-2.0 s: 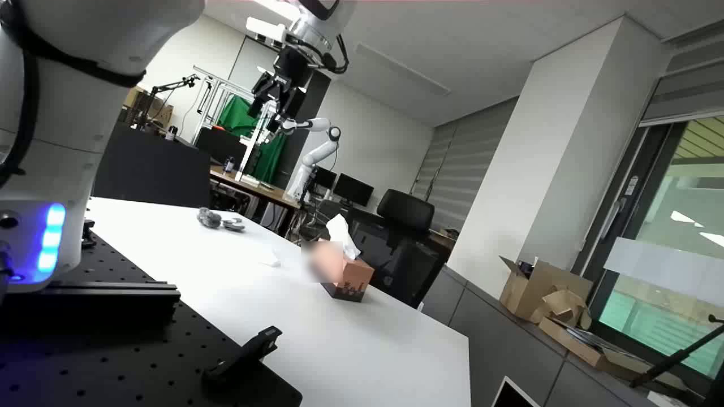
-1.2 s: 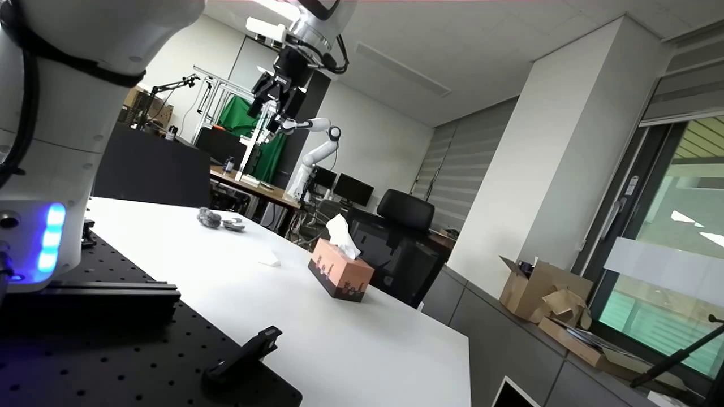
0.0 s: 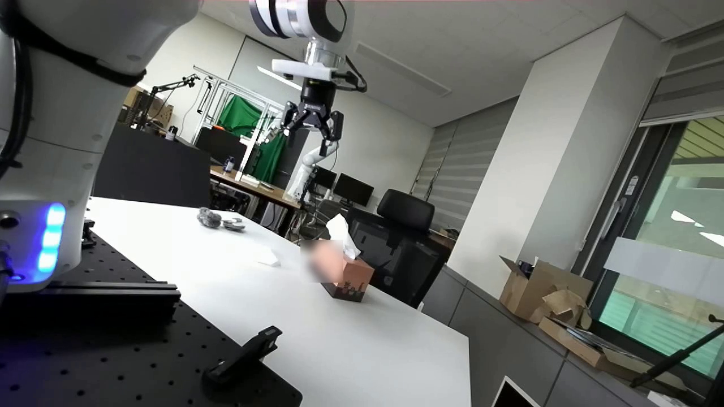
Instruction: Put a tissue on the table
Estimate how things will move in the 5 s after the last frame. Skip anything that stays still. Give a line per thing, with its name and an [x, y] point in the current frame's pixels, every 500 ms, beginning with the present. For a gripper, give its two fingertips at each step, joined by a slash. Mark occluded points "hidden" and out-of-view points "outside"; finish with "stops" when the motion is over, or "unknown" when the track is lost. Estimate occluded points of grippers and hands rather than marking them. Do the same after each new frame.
gripper: [323, 155]/[292, 147] [343, 164]/[312, 159] [343, 163]/[311, 158] [342, 164]/[311, 159] [355, 182]/[325, 177] [375, 198]/[347, 199] [381, 208]/[355, 209] [379, 211]/[353, 211] [378, 211]/[353, 211] [366, 213]/[341, 213] [357, 220]/[332, 218]

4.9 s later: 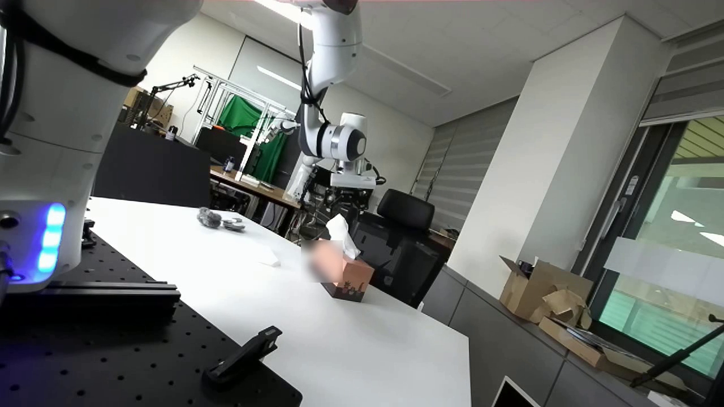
white tissue: [342, 236] [342, 236] [342, 236] [342, 236] [342, 236] [342, 236] [342, 236] [343, 236] [344, 237] [345, 232] [344, 219]
gripper: [357, 219]/[333, 217] [359, 219]/[334, 219] [357, 222]/[333, 222] [354, 225]/[330, 227] [358, 225]/[334, 228] [360, 222]/[337, 226] [364, 214]/[341, 220] [353, 227]/[340, 230] [350, 228]/[350, 228] [352, 216]/[352, 216] [350, 197]/[350, 197]

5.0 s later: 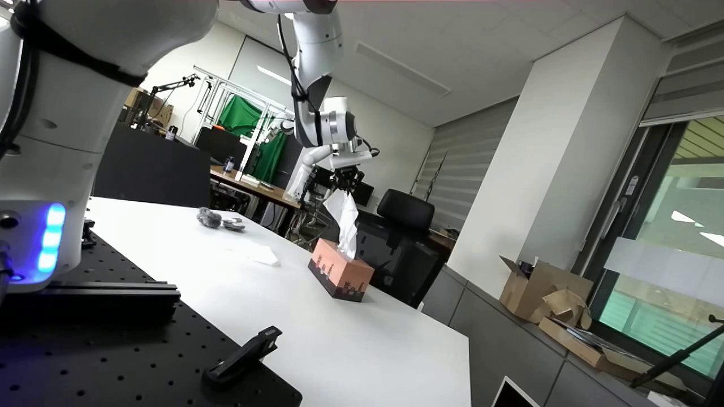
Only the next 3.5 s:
white tissue: [344, 219] [323, 216] [302, 213] [279, 215] [255, 227] [238, 240] [241, 245] [242, 252]
gripper: [350, 197]/[350, 197] [338, 187]/[338, 187] [311, 186]/[311, 186] [289, 197]/[289, 197] [262, 209]/[262, 209] [252, 219]/[252, 219] [265, 230]/[257, 229] [283, 231]/[263, 232]

